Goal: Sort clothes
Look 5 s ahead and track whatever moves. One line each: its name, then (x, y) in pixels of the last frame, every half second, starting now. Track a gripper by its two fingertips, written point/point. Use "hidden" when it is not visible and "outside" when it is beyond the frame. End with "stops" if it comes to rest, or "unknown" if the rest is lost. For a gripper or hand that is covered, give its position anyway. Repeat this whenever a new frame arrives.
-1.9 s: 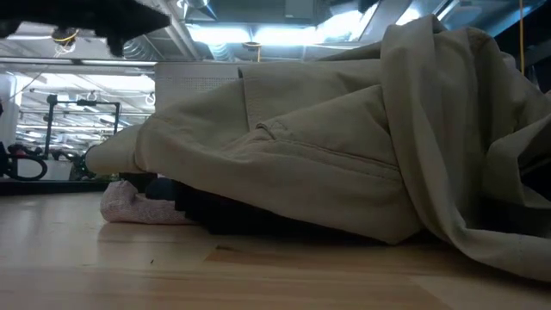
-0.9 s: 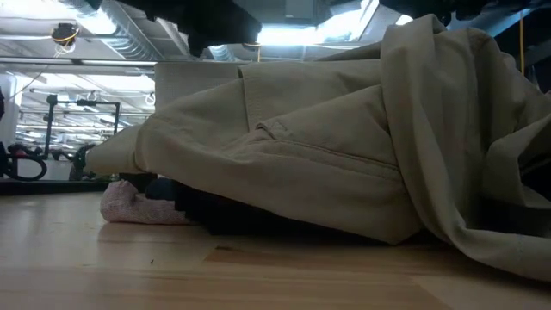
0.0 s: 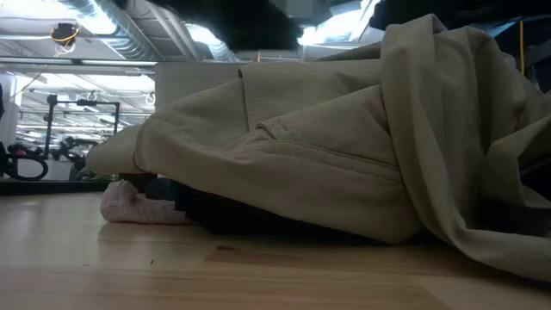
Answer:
beige trousers: (370, 146) (372, 145) (363, 144) (370, 116) (377, 87) (386, 67) (387, 61) (367, 50) (234, 22) (206, 13) (255, 40)
robot's left gripper: (296, 46)/(301, 39) (314, 105)/(315, 105) (302, 123)/(304, 125) (304, 132)/(305, 133) outside outside outside outside outside outside outside
robot's right gripper: (371, 16)/(366, 25) (369, 26)/(363, 36) (369, 26)/(363, 36) (369, 25)/(363, 34) outside outside outside (404, 2)/outside (398, 7)/(400, 5) (378, 12)/(379, 17) (377, 6)/(378, 13)

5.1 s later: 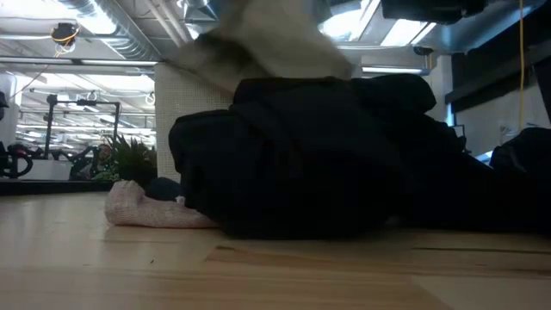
beige trousers: (267, 47) (263, 62) (263, 62) (263, 62) (264, 62) (270, 61) (275, 56) (272, 54) stops
robot's left gripper: outside (233, 77)/(234, 77) (218, 69)/(226, 69) outside (242, 84)/(241, 80) (262, 90)/(267, 92) (282, 29)/(293, 30) (268, 47)/(279, 49) (259, 38)/(262, 35) (238, 99)/(243, 100) (269, 26)/(279, 21)
robot's right gripper: (378, 11)/(379, 18) (379, 18)/(380, 25) (367, 34)/(368, 38) (364, 33)/(365, 35) stops

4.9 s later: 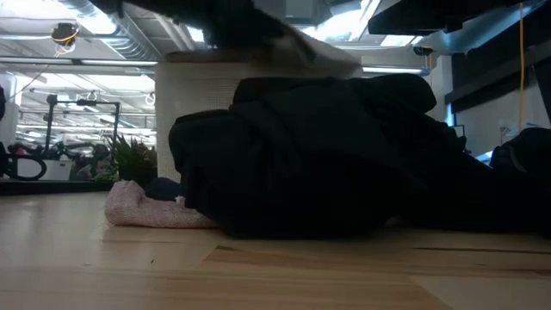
dark navy garment: (521, 168) (521, 168) (521, 168) (521, 168) (521, 168) (521, 168) (521, 168) (521, 168) (521, 168) (514, 155) (498, 123)
robot's left gripper: (268, 39)/(277, 35) (236, 63)/(249, 63) (219, 63)/(229, 61) (223, 34)/(231, 27) (235, 29)/(233, 12) (243, 23)/(237, 4) (251, 35)/(247, 19) (245, 45)/(241, 29) (242, 50)/(239, 34) stops
robot's right gripper: (364, 30)/(364, 33) (364, 30)/(364, 33) (365, 31)/(365, 34) (365, 32)/(365, 35) (362, 33)/(362, 37) (362, 33)/(363, 36) (366, 34)/(363, 41) (380, 12)/(375, 23) (519, 120)/(482, 131) (534, 194)/(495, 189) (530, 166)/(527, 166)

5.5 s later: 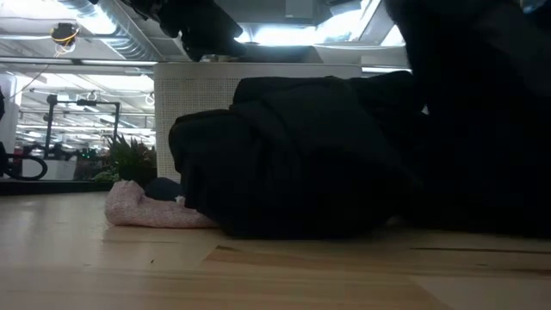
dark navy garment: (482, 90) (340, 19) (290, 29) (290, 50) (296, 60) stops
robot's right gripper: (418, 10)/(417, 10) outside outside (281, 49)/(282, 50) (277, 107)/(278, 107) (293, 50)/(298, 51) outside (404, 48)/(386, 62) (400, 82)/(379, 93) (373, 104)/(344, 108) (355, 153)/(347, 150)

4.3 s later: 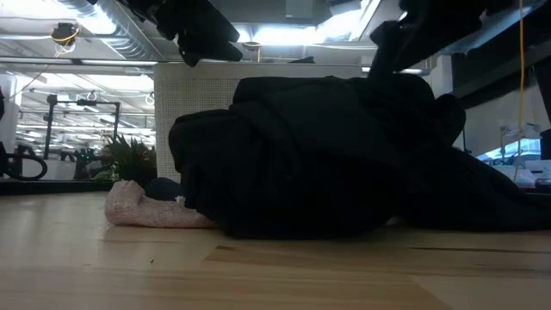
black garment: (336, 159) (338, 155) (339, 146) (379, 121) (414, 86) (356, 65) (329, 78) (337, 88) stops
robot's left gripper: (240, 56)/(239, 41) (240, 56)/(238, 41) (239, 58)/(238, 43) (238, 59)/(237, 44) (238, 60)/(236, 45) (238, 60)/(236, 45) (238, 60)/(237, 44) (236, 63)/(236, 46) (240, 66)/(241, 51) stops
robot's right gripper: (387, 75)/(364, 85) (360, 161)/(336, 151) (353, 84)/(348, 84) outside outside outside (278, 15)/(284, 16) (308, 1)/(316, 4) outside (403, 104)/(399, 102) (361, 116)/(364, 113)

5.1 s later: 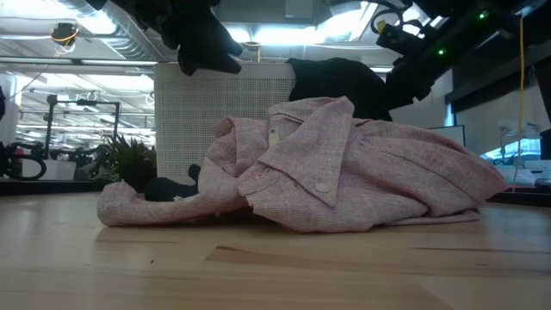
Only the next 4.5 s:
black garment: (337, 88) (361, 63) (328, 48) (281, 35) (269, 40) (275, 46) (277, 47) (279, 47) stops
robot's left gripper: (239, 68)/(240, 54) (238, 70)/(239, 56) (238, 70)/(239, 56) (237, 72)/(238, 58) (234, 76)/(235, 62) (227, 83)/(230, 69) stops
robot's right gripper: (361, 113)/(363, 111) (365, 45)/(365, 45) outside outside (281, 13)/(284, 14) (350, 36)/(352, 39) (370, 70)/(370, 72) (364, 115)/(366, 113) (353, 88)/(356, 84) (329, 24)/(330, 24)

